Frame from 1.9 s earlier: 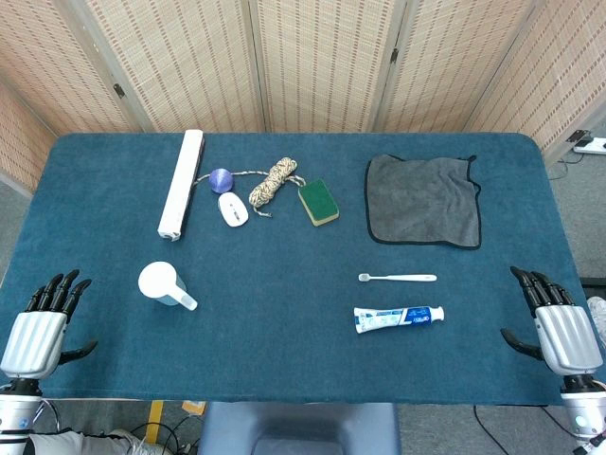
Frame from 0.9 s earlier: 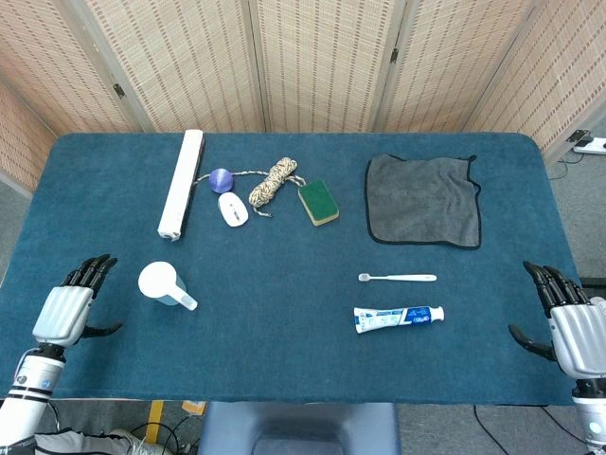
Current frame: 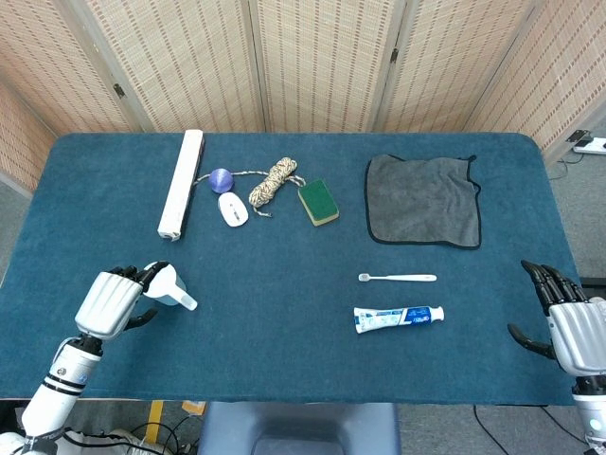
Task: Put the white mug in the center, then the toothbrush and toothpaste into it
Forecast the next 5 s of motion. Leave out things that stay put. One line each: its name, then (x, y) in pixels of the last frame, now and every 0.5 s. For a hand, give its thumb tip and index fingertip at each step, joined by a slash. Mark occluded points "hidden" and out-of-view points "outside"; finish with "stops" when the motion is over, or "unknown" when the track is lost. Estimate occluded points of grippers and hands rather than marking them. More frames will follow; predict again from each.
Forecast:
white mug: (165, 284) (165, 284) (165, 284) (164, 286) (162, 294) stops
left robot hand: (157, 309)/(169, 263) (174, 321)/(194, 275) (185, 326)/(206, 283) (170, 329)/(187, 294) (153, 347)/(169, 313) (144, 354)/(158, 319) (173, 340)/(176, 281) (173, 307)/(152, 258) (172, 312)/(150, 266) (185, 312)/(169, 262) (190, 317)/(181, 262)

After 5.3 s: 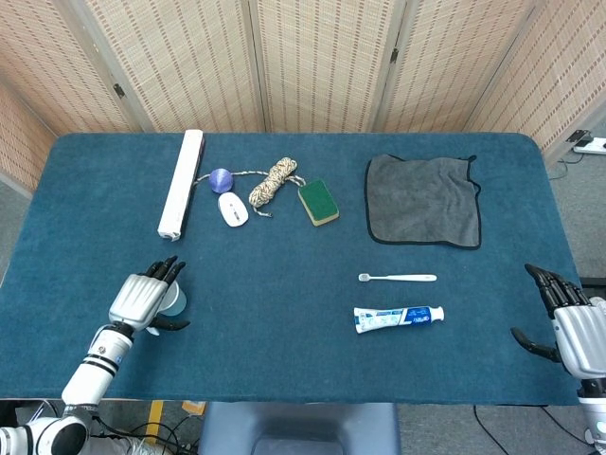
white mug: (161, 298) (168, 295) (202, 291) (247, 290) (276, 289) (293, 288) (299, 287) stops
left robot hand: (189, 322)/(185, 263) (177, 313)/(184, 272) (206, 309)/(221, 271) (248, 308)/(269, 272) (277, 309)/(300, 270) (297, 311)/(318, 265) (295, 312)/(313, 249) (213, 285)/(216, 221) (136, 296)/(131, 236) (108, 310)/(101, 251) (102, 316)/(93, 257)
right robot hand: (511, 328)/(525, 264) (512, 328)/(526, 264) (517, 329)/(532, 265) (524, 331)/(542, 267) (530, 332)/(551, 269) (535, 334)/(557, 270) (533, 333)/(556, 269) (511, 326)/(521, 261) (475, 323)/(467, 264) (433, 325)/(410, 277) (404, 332)/(377, 288)

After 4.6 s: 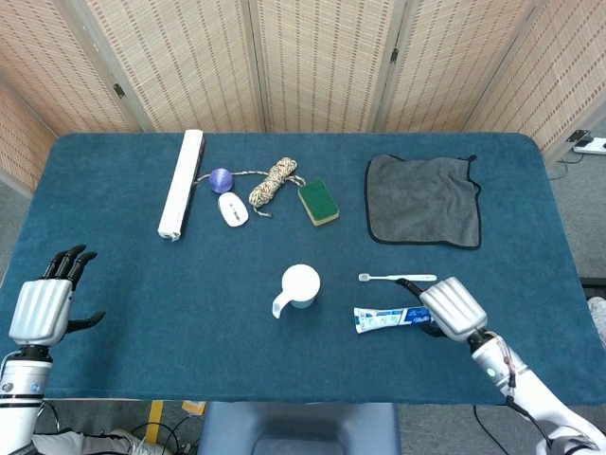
white toothbrush: (398, 278) (398, 278) (398, 278) (398, 278) (398, 278) (398, 278) (391, 273) (365, 266) (326, 268) (301, 274) (297, 281)
left robot hand: (105, 313)/(97, 253) (100, 317)/(92, 258) (97, 317)/(88, 258) (94, 318)/(85, 260) (92, 319)/(82, 261) (91, 320)/(80, 262) (89, 320)/(78, 262) (87, 320)/(76, 262) (86, 321)/(73, 262) stops
right robot hand: (421, 326)/(396, 281) (398, 334)/(370, 291) (398, 304)/(381, 274) (397, 284)/(389, 265) (394, 280)/(391, 269) (392, 282)/(390, 273) (386, 278)/(384, 269) (357, 268)/(356, 260) (314, 267)/(314, 257) (292, 273)/(292, 264) (293, 279)/(288, 266)

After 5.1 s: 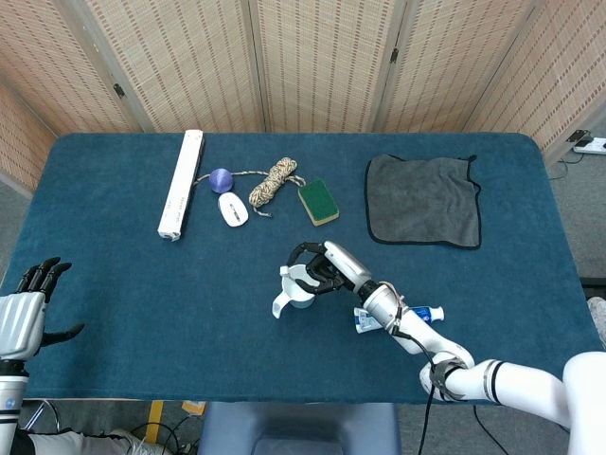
blue and white toothpaste tube: (398, 318) (398, 318) (398, 318) (398, 318) (398, 318) (389, 315) (375, 301) (356, 266) (330, 246) (304, 258) (301, 271)
right robot hand: (295, 281)/(288, 265) (320, 288)/(303, 249) (383, 328)/(357, 285) (410, 338)/(387, 300) (393, 333)/(380, 308) (381, 327)/(371, 307) (372, 310)/(367, 288) (364, 276)/(360, 248) (339, 255)/(332, 227) (314, 267)/(304, 242) (312, 272)/(298, 252)

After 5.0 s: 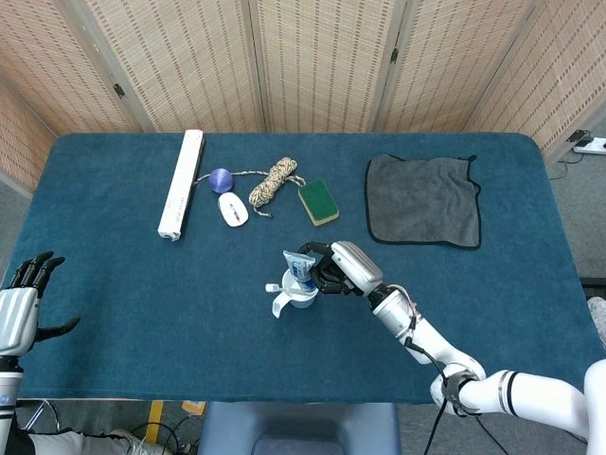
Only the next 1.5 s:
right robot hand: (312, 272)/(298, 252) (308, 283)/(296, 261) (312, 280)/(298, 232) (355, 267)/(338, 225)

